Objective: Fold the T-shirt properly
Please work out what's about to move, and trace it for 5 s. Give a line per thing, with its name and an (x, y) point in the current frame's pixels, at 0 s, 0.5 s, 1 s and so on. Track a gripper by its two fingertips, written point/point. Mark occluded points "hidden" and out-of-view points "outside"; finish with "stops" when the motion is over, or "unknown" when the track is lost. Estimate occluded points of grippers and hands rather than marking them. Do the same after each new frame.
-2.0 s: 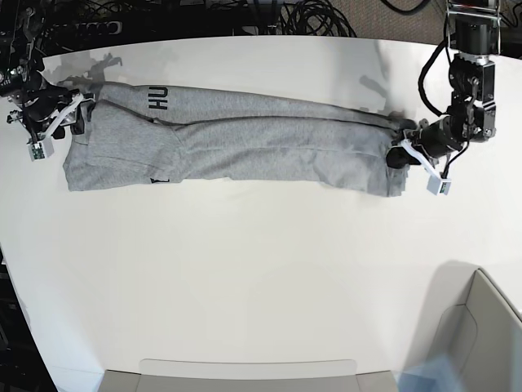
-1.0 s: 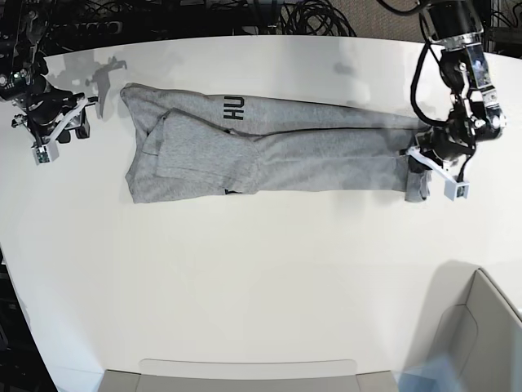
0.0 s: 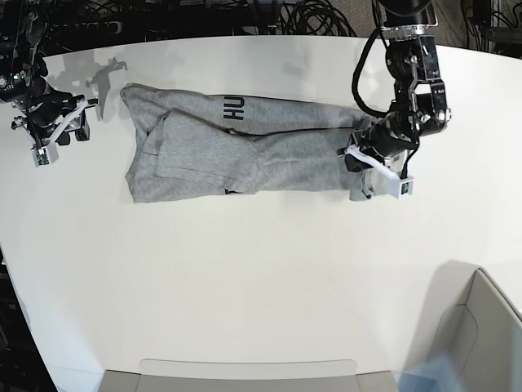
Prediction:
grey T-shirt with black lettering: (250, 146) (252, 146) (253, 147) (253, 147) (253, 147) (254, 148) (223, 155) (191, 166) (204, 177) (227, 180) (235, 178)
robot's left gripper: (344, 162)/(341, 162) (321, 160)/(318, 160) (295, 166)/(285, 166) (293, 154)/(287, 154) (296, 150)/(290, 150) (296, 145)/(290, 144) (297, 138)/(291, 138) (301, 137)/(295, 137) (321, 129)/(315, 128) (338, 125)/(332, 125) (338, 121)/(332, 121)
robot's right gripper: (82, 139)/(65, 141) (82, 139)/(65, 141) (81, 144)/(65, 146) (101, 165)/(90, 162) (128, 155)/(119, 151) (171, 151)/(162, 147) (190, 160)/(187, 160) (101, 184)/(98, 183) (165, 199)/(161, 200) (229, 199)/(226, 201) (261, 183)/(241, 199)

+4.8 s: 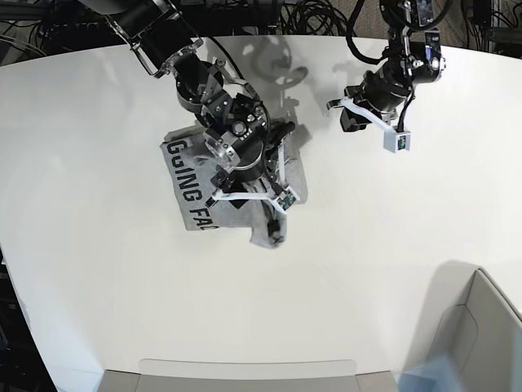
grey T-shirt with black lettering: (234, 180) (235, 175) (236, 170) (240, 173) (245, 178) (249, 181) (252, 182) (259, 189) (272, 199) (295, 206) (352, 203)
robot's left gripper: (338, 125)/(332, 125) (338, 122)/(332, 122) (336, 122)/(330, 121) (291, 143)/(283, 141) (234, 139)/(230, 137) (313, 173)/(309, 172) (316, 231)/(311, 231) (258, 141)/(254, 139) (314, 213)/(309, 212) (265, 213)/(261, 213) (288, 191)/(284, 191)
robot's right gripper: (260, 184)/(241, 199) (296, 176)/(277, 196) (243, 223)/(238, 227) (155, 216)/(155, 216) (160, 182)/(160, 182) (199, 147)/(199, 147) (164, 202)/(164, 203) (173, 200)/(173, 200) (218, 157)/(218, 157) (123, 185)/(123, 185) (119, 179)/(119, 179)

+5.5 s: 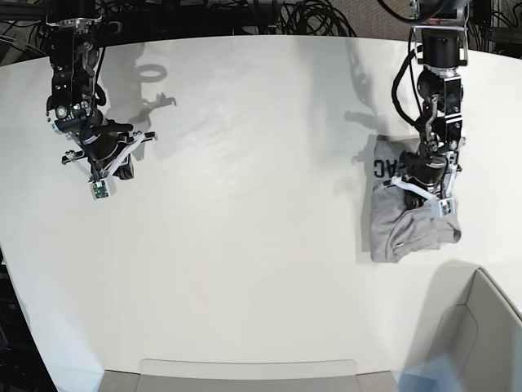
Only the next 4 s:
grey T-shirt with black lettering: (414, 200) (411, 179) stops
robot's left gripper: (404, 190)/(400, 190) (416, 176)/(411, 176) (428, 32)/(424, 32) outside outside outside (335, 1)/(332, 1) (337, 1)/(333, 1) (330, 2)/(326, 3)
robot's right gripper: (124, 176)/(124, 176) (131, 150)/(130, 150) (102, 15)/(102, 15) outside outside outside outside outside outside

